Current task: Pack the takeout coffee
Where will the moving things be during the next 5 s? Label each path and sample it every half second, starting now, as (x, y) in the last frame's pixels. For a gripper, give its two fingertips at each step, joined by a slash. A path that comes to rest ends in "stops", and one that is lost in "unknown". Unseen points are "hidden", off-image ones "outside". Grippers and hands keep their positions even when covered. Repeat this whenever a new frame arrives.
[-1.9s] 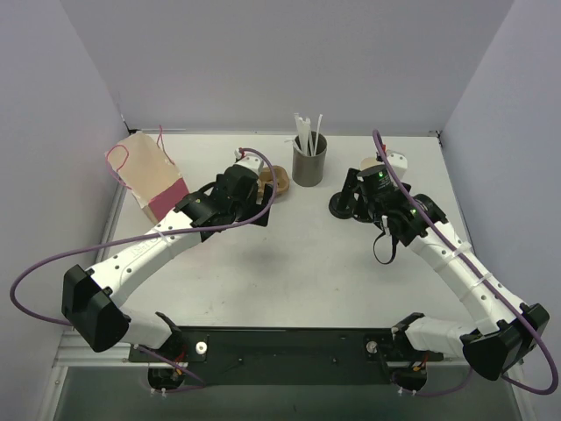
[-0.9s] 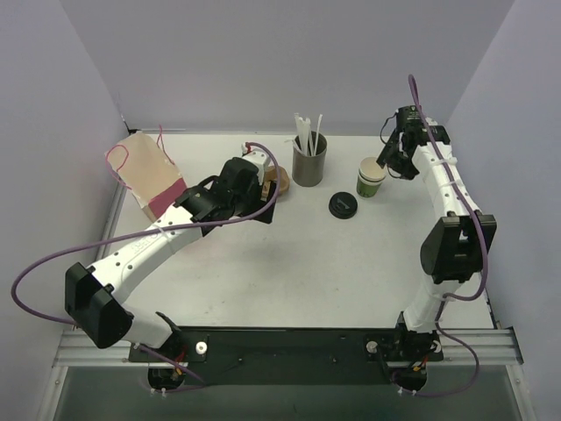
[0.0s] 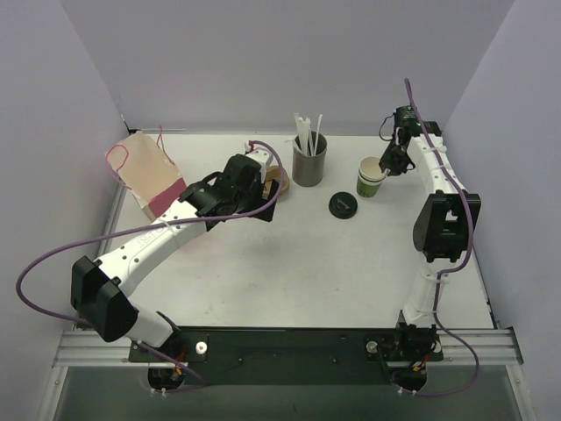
green paper cup: (371, 175) (371, 171) (373, 162) (352, 164) (328, 186) (302, 222) (295, 231) stops
robot's left gripper: (243, 201)/(272, 210) (242, 199)/(271, 208) (241, 198)/(270, 207) (237, 196)/(266, 204) (226, 199)/(256, 205) (227, 209)/(257, 215) (227, 208)/(256, 214) (226, 204)/(255, 210) stops
robot's right gripper: (384, 172)/(388, 175) (386, 169)/(387, 170) (389, 160)/(390, 161) (391, 144)/(392, 145) (323, 220)/(325, 221) (308, 225)/(312, 226) (310, 206)/(329, 210) (335, 194)/(360, 198) (334, 192)/(360, 196) (332, 198)/(358, 202) (332, 199)/(358, 202)

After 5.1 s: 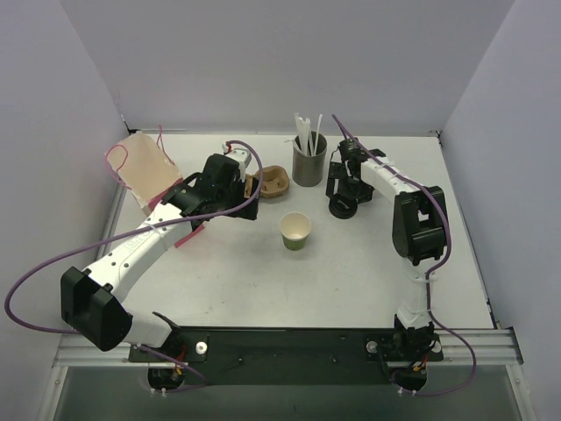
black cup lid: (343, 204) (342, 204) (340, 204) (340, 203) (340, 202) (340, 200) (338, 200) (319, 205) (297, 222) (296, 223) (296, 227)
robot's left gripper: (227, 204)/(257, 210) (227, 204)/(257, 210) (228, 204)/(257, 210) (228, 204)/(257, 210) (227, 204)/(256, 210) (227, 204)/(256, 210) (227, 203)/(256, 209) (224, 203)/(253, 208) (218, 204)/(247, 207) (212, 205)/(242, 207) (212, 206)/(242, 208)
robot's right gripper: (332, 199)/(357, 202) (330, 199)/(355, 202) (329, 201)/(353, 203) (329, 203)/(352, 205) (330, 200)/(353, 202) (330, 198)/(353, 200) (329, 196)/(353, 198) (307, 202)/(332, 200) (284, 219)/(309, 214) (283, 222)/(307, 216) (283, 226)/(308, 219)

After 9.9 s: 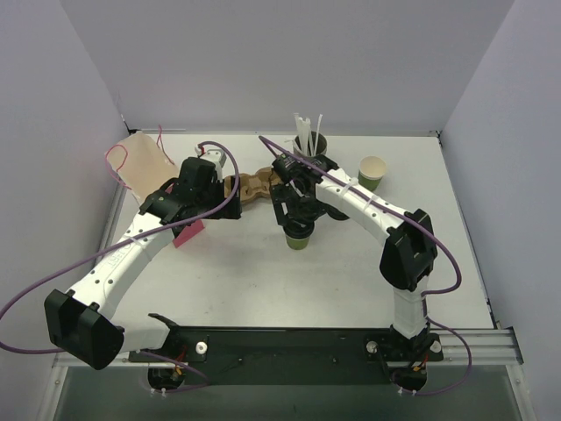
robot's left gripper: (211, 208)/(240, 209) (211, 209)/(240, 211) (211, 209)/(241, 211) (212, 210)/(241, 212) (212, 210)/(242, 212) (213, 210)/(242, 212) (213, 210)/(242, 213) (216, 211)/(245, 214) (255, 220)/(271, 223) (274, 215)/(285, 217) (277, 218)/(287, 219)
robot's right gripper: (285, 225)/(311, 219) (284, 226)/(310, 220) (286, 224)/(312, 218) (282, 216)/(309, 210) (284, 222)/(310, 215) (284, 224)/(311, 217) (283, 224)/(312, 216) (284, 215)/(315, 209) (306, 211)/(322, 212) (304, 214)/(314, 215) (304, 218)/(311, 219)

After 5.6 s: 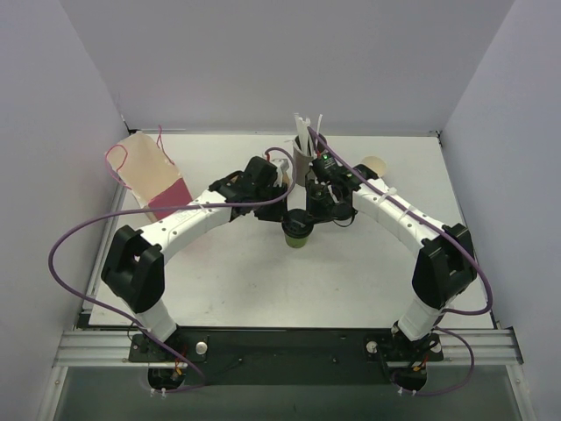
robot's left gripper: (282, 219)/(289, 220) (283, 219)/(288, 219) (283, 218)/(288, 219) (283, 218)/(288, 218) (283, 217)/(288, 217) (283, 213)/(290, 214) (278, 207)/(289, 208) (277, 219)/(285, 220) (281, 221)/(289, 221) stops
robot's right gripper: (305, 221)/(312, 222) (306, 221)/(312, 222) (306, 221)/(312, 222) (307, 221)/(311, 222) (306, 222)/(310, 223) (302, 225)/(310, 225) (305, 212)/(314, 213) (303, 208)/(309, 208) stops

